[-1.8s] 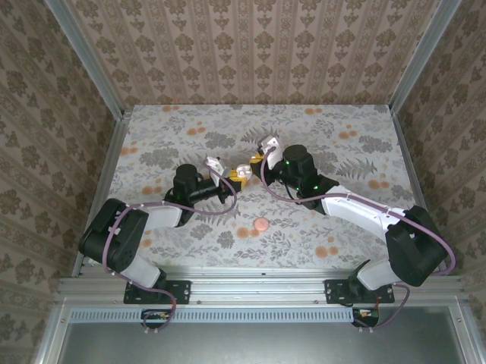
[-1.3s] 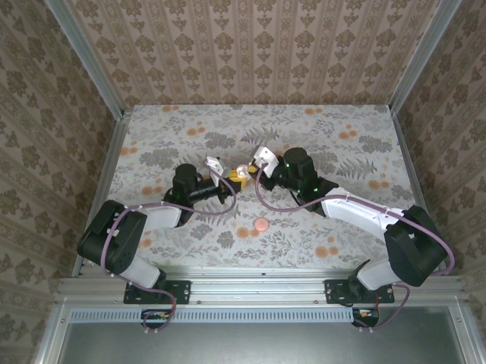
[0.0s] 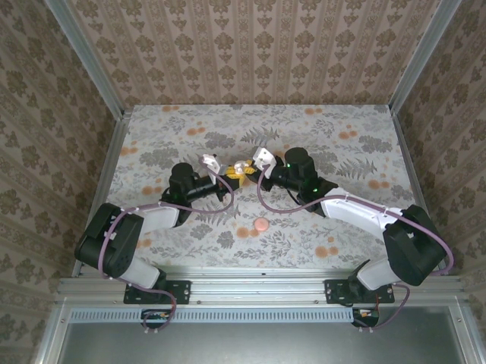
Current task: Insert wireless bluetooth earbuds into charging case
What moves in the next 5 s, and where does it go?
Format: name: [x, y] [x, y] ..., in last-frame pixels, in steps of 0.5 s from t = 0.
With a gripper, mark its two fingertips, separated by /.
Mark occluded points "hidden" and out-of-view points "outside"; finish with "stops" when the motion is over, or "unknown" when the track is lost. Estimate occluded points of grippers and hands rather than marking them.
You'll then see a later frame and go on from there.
white round charging case: [241, 168] [241, 167] [241, 167] [241, 166] [241, 166] [241, 166] [240, 165] [242, 168] [245, 171] [249, 177] [250, 180]
white wireless earbud: [243, 168] [242, 168] [242, 168] [241, 168] [241, 168] [241, 168] [241, 168] [243, 170] [246, 174] [249, 180] [250, 183]
robot's left gripper: [242, 171]/[244, 174] [242, 170]/[244, 173] [242, 171]/[244, 174] [242, 169]/[244, 172] [242, 169]/[244, 172] [242, 170]/[244, 173] [241, 169]/[243, 172] [241, 169]/[243, 172] [246, 173]/[247, 177] [249, 181]/[250, 185] [249, 182]/[250, 187]
robot's right gripper: [243, 169]/[246, 164] [244, 168]/[246, 163] [243, 166]/[245, 162] [242, 167]/[245, 162] [242, 171]/[246, 163] [242, 172]/[247, 161] [244, 168]/[251, 156] [249, 167]/[258, 161] [268, 178]/[277, 166] [264, 189]/[267, 172] [253, 197]/[252, 180]

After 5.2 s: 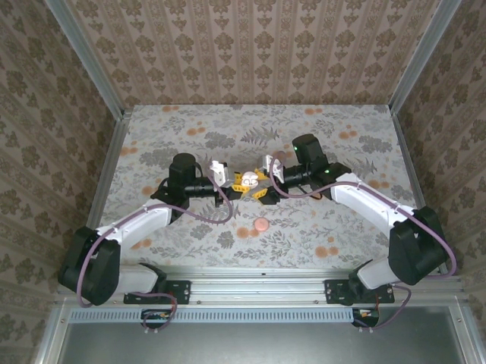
white round charging case: [250, 180] [250, 183] [250, 184] [251, 184] [251, 184] [282, 181] [311, 178] [318, 178] [322, 179] [326, 180] [326, 180]
robot's left gripper: [249, 182]/[250, 187] [249, 182]/[250, 186] [250, 182]/[250, 187] [250, 183]/[251, 188] [249, 178]/[252, 192] [240, 168]/[250, 182] [232, 164]/[245, 175] stops
robot's right gripper: [252, 196]/[251, 180] [260, 195]/[259, 177] [256, 188]/[256, 174] [253, 190]/[252, 182] [255, 187]/[255, 183] [289, 180]/[290, 177] [312, 179]/[314, 178] [322, 178]/[323, 177] [326, 181]/[328, 180] [327, 180]/[331, 178] [328, 179]/[333, 176]

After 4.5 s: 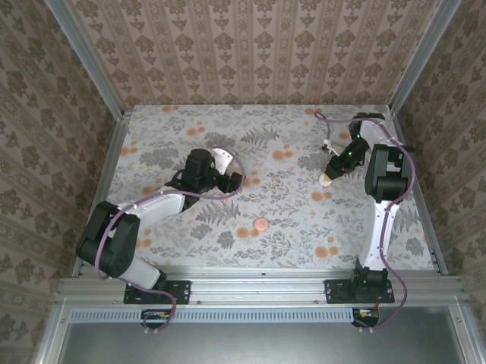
robot's left gripper: [230, 164]/[244, 174] [230, 164]/[244, 173] [225, 160]/[241, 167] [205, 163]/[223, 163] [182, 181]/[199, 176] [184, 192]/[199, 186] [185, 193]/[200, 187] stops
robot's right gripper: [327, 180]/[331, 178] [328, 179]/[333, 176] [326, 170]/[332, 168] [309, 174]/[316, 172] [285, 183]/[294, 182] [265, 197]/[278, 196] [259, 219]/[278, 220] [255, 222]/[273, 225] [254, 227]/[269, 228] [255, 226]/[267, 227] [252, 218]/[262, 220]

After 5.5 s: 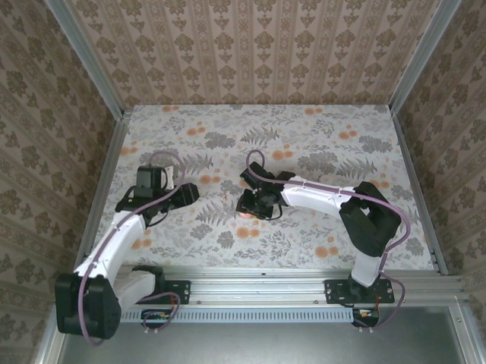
pink round charging case: [245, 212] [244, 202] [240, 191] [235, 184] [232, 182] [230, 181] [230, 180] [229, 179] [232, 183] [234, 189] [236, 196]
robot's left gripper: [183, 196]/[196, 191] [186, 189]/[199, 186] [206, 181]/[216, 184] [217, 187]/[227, 194] [222, 184]/[232, 192] [224, 181]/[233, 188] [228, 182]/[233, 186] [228, 184]/[231, 186] [230, 185]/[232, 187] [232, 192]/[233, 195] [234, 202]/[235, 205]
robot's right gripper: [240, 212]/[249, 215] [238, 202]/[246, 207] [238, 188]/[244, 195] [232, 182]/[237, 189] [230, 179]/[234, 186] [229, 182]/[233, 189] [227, 182]/[231, 190] [237, 182]/[243, 193] [260, 177]/[270, 179] [262, 196]/[265, 182] [250, 205]/[246, 190]

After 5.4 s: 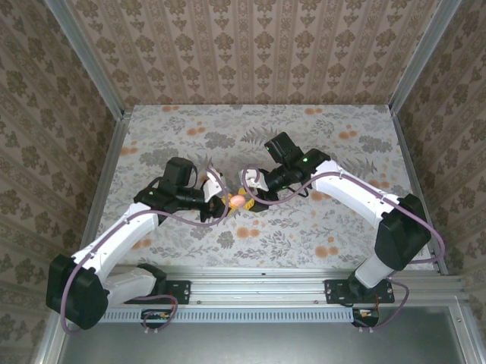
pink round charging case: [237, 201] [236, 201] [237, 203] [243, 205] [246, 191] [246, 179] [244, 172] [245, 172] [248, 176] [247, 182] [245, 185]
robot's left gripper: [235, 203]/[236, 207] [235, 202]/[236, 208] [233, 197]/[236, 209] [230, 191]/[235, 203] [233, 187]/[238, 200] [230, 174]/[236, 188] [214, 167]/[223, 178] [219, 166]/[227, 177] [227, 173]/[232, 188] [238, 175]/[241, 191] [241, 179]/[243, 190]
robot's right gripper: [243, 208]/[239, 195] [242, 204]/[241, 202] [242, 204]/[241, 202] [249, 208]/[248, 206] [252, 195]/[252, 193] [250, 181]/[250, 179] [248, 176]/[248, 174] [250, 178]/[250, 177] [255, 180]/[255, 178] [254, 190]/[254, 187] [250, 192]/[250, 190]

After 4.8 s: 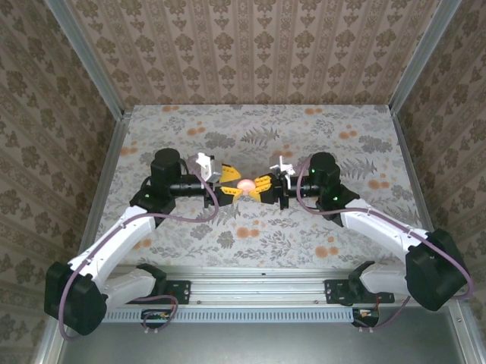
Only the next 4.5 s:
robot's left gripper: [240, 176]/[242, 190] [242, 183]/[243, 188] [240, 187]/[241, 192] [239, 190]/[239, 194] [238, 189]/[238, 196] [237, 184]/[240, 200] [238, 185]/[240, 198] [239, 190]/[239, 195] stops

